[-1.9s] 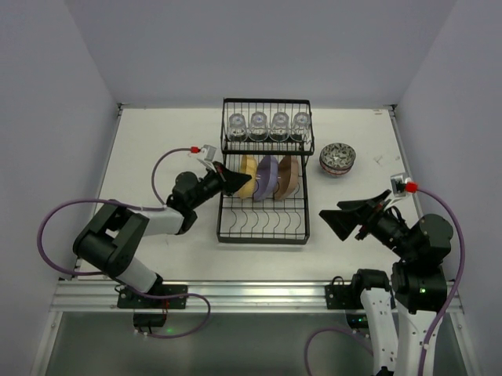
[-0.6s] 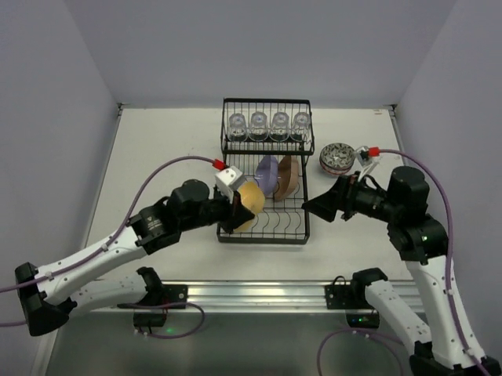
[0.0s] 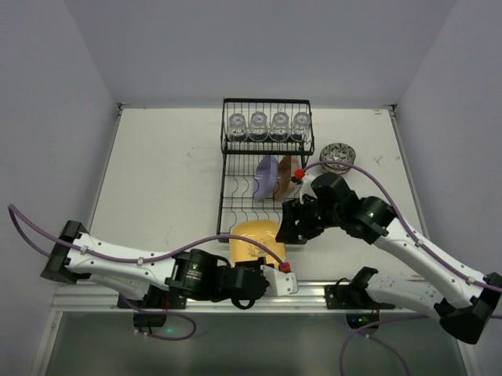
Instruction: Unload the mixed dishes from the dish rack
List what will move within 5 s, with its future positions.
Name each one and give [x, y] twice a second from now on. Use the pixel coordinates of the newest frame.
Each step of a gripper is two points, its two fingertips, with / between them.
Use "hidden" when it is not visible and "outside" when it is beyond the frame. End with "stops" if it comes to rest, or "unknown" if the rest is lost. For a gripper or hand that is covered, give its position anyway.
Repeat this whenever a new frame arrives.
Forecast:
yellow square dish: [256, 243] [261, 239] [279, 228] [316, 205] [342, 199] [348, 208] stops
robot's left gripper: [264, 270]/[264, 270] [271, 267]/[271, 267] [245, 209]/[262, 239] [186, 162]/[217, 169] [193, 165]/[222, 172] [196, 169]/[225, 176] [213, 177]/[239, 185] [241, 181]/[262, 188] [261, 177]/[274, 181] [268, 172]/[277, 174] [270, 181]/[280, 185]
robot's right gripper: [277, 239]/[293, 232] [280, 236]/[281, 236] [298, 222]/[299, 222] [336, 206]/[337, 207] [357, 212]/[358, 213] [353, 226]/[353, 227] [361, 203]/[361, 227] [335, 191]/[352, 200] [315, 221]/[329, 219] [312, 231]/[325, 227] [311, 234]/[324, 230]

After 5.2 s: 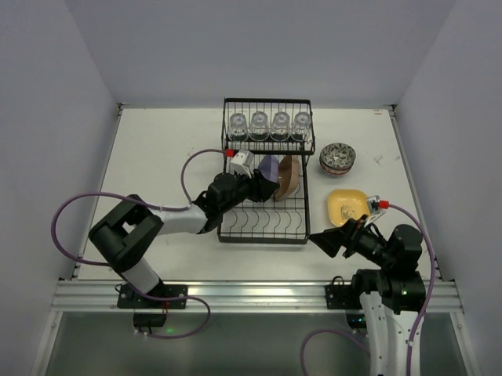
robot's left gripper: [269, 181]/[278, 184] [274, 182]/[277, 183] [277, 181]/[277, 181] [279, 182]/[279, 182] [277, 182]/[277, 182] [275, 180]/[275, 180] [275, 179]/[275, 179] [274, 177]/[275, 177] [275, 176]/[275, 176] [275, 174]/[275, 174] [269, 172]/[269, 172]

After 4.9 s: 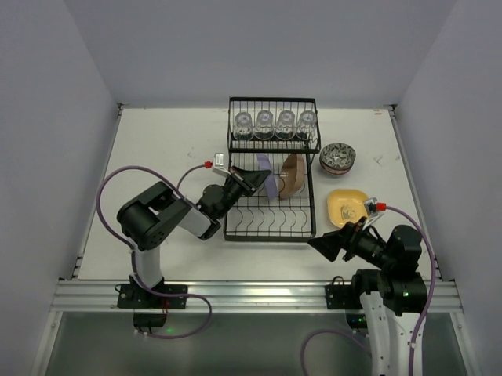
purple square dish: [267, 176] [272, 178] [275, 181] [267, 178] [264, 212] [262, 250] [268, 256] [271, 251] [296, 226] [334, 201] [354, 199]
robot's left gripper: [270, 172]/[270, 172] [272, 173]/[272, 173] [276, 175]/[276, 175] [268, 180]/[268, 180] [272, 229]/[272, 230] [264, 284]/[264, 284] [267, 289]/[267, 289] [267, 285]/[266, 288] [254, 222]/[263, 254] [222, 183]/[245, 207] [214, 177]/[240, 198]
robot's right gripper: [310, 240]/[323, 234] [310, 240]/[323, 235] [310, 240]/[324, 234] [313, 239]/[328, 229] [317, 213]/[331, 209] [287, 233]/[303, 225] [285, 247]/[291, 243] [286, 246]/[287, 245] [318, 225]/[319, 225] [358, 207]/[359, 207] [359, 220]/[359, 221]

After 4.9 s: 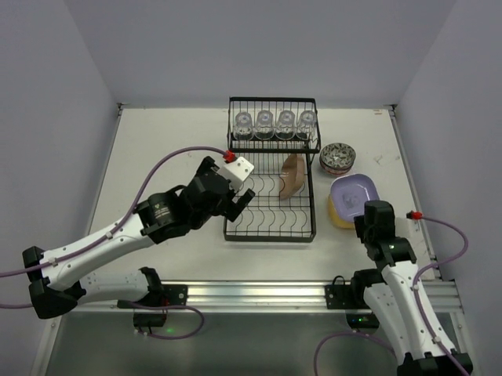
robot's left gripper: [214, 177]/[240, 198] [214, 177]/[240, 198] [215, 177]/[241, 198] [239, 182]/[267, 195] [273, 183]/[295, 192] [285, 179]/[303, 186] [296, 175]/[302, 179] [302, 179]/[303, 179] [304, 179]/[304, 179] [299, 175]/[300, 175] [296, 172]/[296, 172]
robot's right gripper: [359, 218]/[359, 219] [356, 221]/[356, 222] [355, 208]/[356, 225] [358, 183]/[367, 206] [325, 200]/[341, 207] [319, 221]/[335, 220] [320, 232]/[336, 228] [321, 235]/[336, 230] [323, 238]/[339, 231] stops

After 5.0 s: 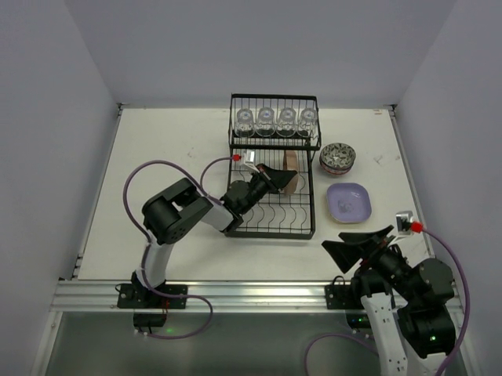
brown square dish: [290, 172] [291, 172] [293, 173] [293, 179] [294, 200] [275, 218] [264, 255] [269, 257] [273, 254] [297, 217] [353, 193]
robot's left gripper: [296, 172]/[296, 172] [295, 171]/[295, 171] [296, 171]/[296, 171] [296, 176]/[296, 175] [302, 199]/[303, 200] [278, 233]/[279, 234] [272, 285]/[272, 286] [268, 287]/[268, 288] [268, 288]/[268, 289] [261, 233]/[267, 267] [199, 162]/[230, 178]
robot's right gripper: [325, 241]/[340, 233] [325, 242]/[341, 234] [325, 243]/[340, 235] [325, 243]/[340, 235] [327, 244]/[343, 234] [330, 218]/[347, 212] [300, 230]/[316, 226] [284, 255]/[293, 251] [284, 251]/[285, 250] [319, 214]/[319, 214] [362, 213]/[362, 214]

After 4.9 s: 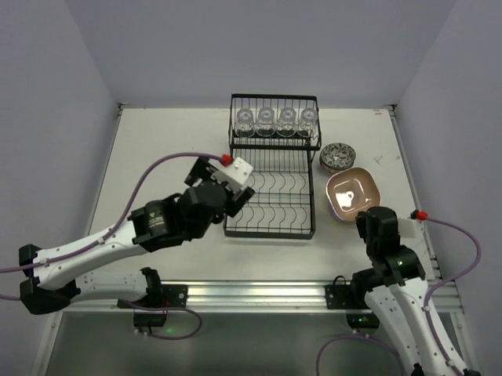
clear drinking glass: [265, 122] [265, 122] [265, 122] [265, 122] [265, 122] [265, 122] [265, 122] [265, 122] [265, 122] [264, 115] [262, 104]
robot's left gripper: [209, 168]/[237, 188] [195, 158]/[226, 173] [197, 159]/[228, 175] [193, 152]/[226, 163] [212, 112]/[245, 121] [242, 90]/[263, 113] [256, 97]/[268, 122] [262, 109]/[272, 132] [266, 112]/[274, 130] [270, 111]/[275, 124] [268, 94]/[275, 108]
robot's right gripper: [361, 213]/[362, 213] [358, 216]/[358, 216] [357, 203]/[359, 218] [365, 173]/[373, 200] [333, 179]/[357, 188] [327, 201]/[353, 203] [325, 209]/[349, 207] [323, 212]/[347, 209] stops

